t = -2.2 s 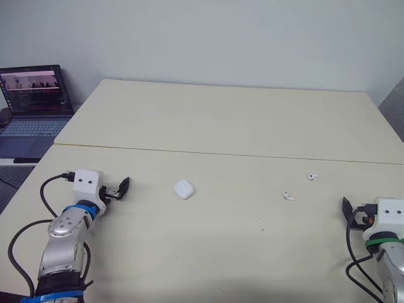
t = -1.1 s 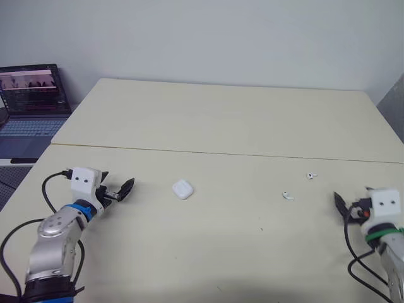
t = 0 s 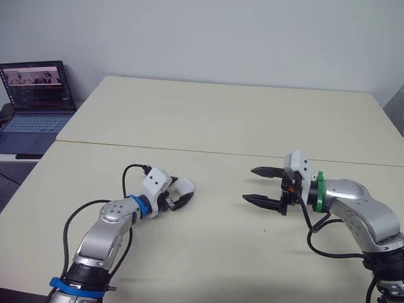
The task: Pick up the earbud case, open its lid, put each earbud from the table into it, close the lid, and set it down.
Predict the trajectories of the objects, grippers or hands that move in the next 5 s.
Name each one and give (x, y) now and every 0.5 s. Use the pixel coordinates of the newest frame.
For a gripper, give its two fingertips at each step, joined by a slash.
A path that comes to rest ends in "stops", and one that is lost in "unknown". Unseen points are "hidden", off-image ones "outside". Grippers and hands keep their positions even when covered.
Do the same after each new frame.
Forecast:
white earbud case: (184, 187) (196, 166) (211, 149) (214, 150) (220, 149) (223, 154) (221, 159) (220, 161) (219, 159) (217, 153) (221, 153)
left gripper: (178, 178)/(194, 193) (193, 156)/(203, 175) (213, 136)/(215, 162) (216, 137)/(218, 162) (215, 132)/(219, 162) (213, 136)/(215, 160) (214, 145)/(214, 163) (217, 149)/(214, 166) (215, 150)/(214, 163) (210, 150)/(215, 159) (213, 151)/(219, 160)
right gripper: (242, 196)/(251, 170) (232, 185)/(242, 162) (201, 166)/(214, 149) (200, 160)/(212, 149) (210, 154)/(219, 147) (215, 160)/(223, 151) (214, 165)/(222, 154) (213, 167)/(222, 155) (217, 167)/(227, 150) (225, 166)/(237, 140) (218, 162)/(233, 138)

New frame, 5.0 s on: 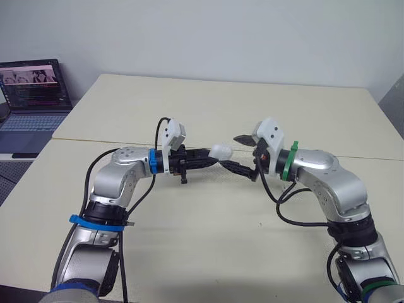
white earbud case: (221, 153) (221, 154) (222, 155) (222, 150) (219, 141) (213, 137) (212, 136) (212, 138) (213, 140) stops
white earbud: (286, 192) (286, 192) (286, 192) (288, 192) (291, 193) (291, 193) (292, 192) (310, 197) (332, 204) (355, 210) (359, 211)
left gripper: (213, 151)/(219, 160) (214, 152)/(220, 161) (214, 152)/(220, 161) (214, 149)/(221, 157) (211, 144)/(220, 150) (206, 141)/(216, 146) (205, 140)/(215, 145) (205, 142)/(215, 146) (206, 144)/(217, 148) stops
right gripper: (218, 162)/(233, 138) (222, 158)/(237, 136) (224, 155)/(239, 136) (232, 155)/(248, 137) (255, 164)/(269, 146) (279, 194)/(287, 172) (285, 196)/(289, 183) (304, 202)/(306, 190) (327, 210)/(327, 196) (350, 217)/(349, 201) (353, 219)/(353, 203)

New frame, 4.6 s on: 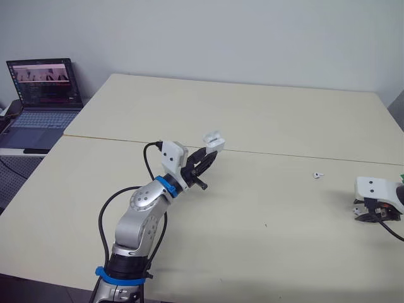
white earbud case: (214, 143) (214, 143) (213, 143) (213, 143) (213, 143) (213, 144) (217, 141) (223, 131) (227, 126) stops
white earbud: (359, 211) (359, 211) (359, 211) (359, 211) (359, 211) (357, 210) (305, 172) (238, 125) (226, 118) (226, 121) (228, 124)
left gripper: (208, 147)/(218, 151) (207, 147)/(217, 151) (207, 147)/(217, 151) (206, 147)/(217, 151) (206, 148)/(217, 152) (206, 148)/(217, 152) (210, 146)/(220, 150) (217, 136)/(227, 139) (221, 131)/(232, 135) stops
right gripper: (354, 219)/(353, 203) (352, 218)/(353, 203) (351, 218)/(352, 204) (350, 218)/(354, 204) (354, 219)/(357, 206) (352, 216)/(355, 206) (300, 176)/(304, 170) (233, 125)/(239, 122) (221, 117)/(227, 116) (221, 119)/(228, 118) (223, 121)/(235, 119)

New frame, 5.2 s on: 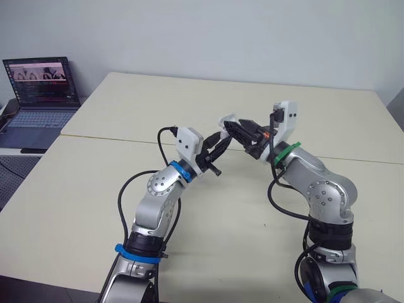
white earbud case: (229, 126) (225, 129) (221, 132) (217, 135) (218, 135) (219, 136) (218, 136) (216, 136) (215, 137) (213, 139) (213, 142)
white earbud: (229, 126) (224, 129) (220, 132) (215, 136) (216, 136) (217, 136) (216, 137) (214, 137) (213, 138) (211, 140) (211, 143)
white earbud: hidden hidden hidden (320, 175) (314, 167) (275, 153) (276, 153) (276, 154) (283, 158) (318, 174) (352, 201)
left gripper: (222, 131)/(232, 136) (218, 134)/(229, 138) (215, 137)/(225, 141) (211, 140)/(221, 144) (211, 140)/(222, 144) (213, 140)/(223, 145) (211, 140)/(221, 145) (210, 141)/(220, 145) (208, 141)/(219, 146) (206, 144)/(216, 148) (206, 147)/(216, 151)
right gripper: (223, 122)/(239, 119) (254, 141)/(267, 134) (285, 160)/(295, 150) (316, 179)/(323, 165) (315, 176)/(318, 172) (316, 175)/(318, 173) (298, 170)/(303, 165) (280, 164)/(288, 156) (274, 162)/(283, 153) (313, 177)/(318, 170) (348, 205)/(350, 198)

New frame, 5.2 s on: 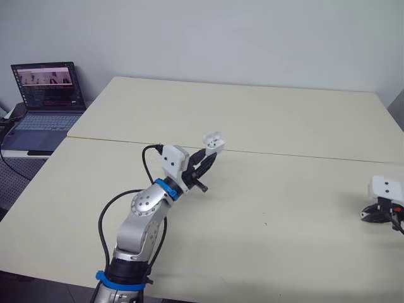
white earbud case: (214, 143) (212, 143) (213, 143) (212, 143) (219, 138) (225, 132) (228, 131) (231, 131) (238, 140) (245, 159) (245, 173)
white earbud: (212, 144) (210, 144) (211, 143) (210, 144) (217, 138) (223, 133) (226, 132) (228, 132) (235, 140) (242, 153) hidden
white earbud: (365, 215) (367, 216) (369, 217) (370, 214) (302, 167) (234, 121) (235, 124) (236, 127) (242, 138) (251, 152) hidden
left gripper: (207, 148)/(217, 153) (206, 148)/(216, 152) (206, 148)/(217, 151) (206, 148)/(216, 151) (212, 142)/(222, 146) (218, 136)/(229, 141) (221, 136)/(231, 141) (223, 136)/(233, 141) (229, 144)/(239, 150) (236, 161)/(245, 169) (239, 175)/(246, 181)
right gripper: (361, 219)/(362, 211) (362, 222)/(364, 210) (364, 223)/(362, 208) (366, 218)/(367, 211) (297, 170)/(302, 165) (229, 122)/(237, 119) (231, 125)/(240, 120) (234, 127)/(244, 121) (238, 131)/(246, 127) (245, 144)/(250, 139) (256, 166)/(261, 151)

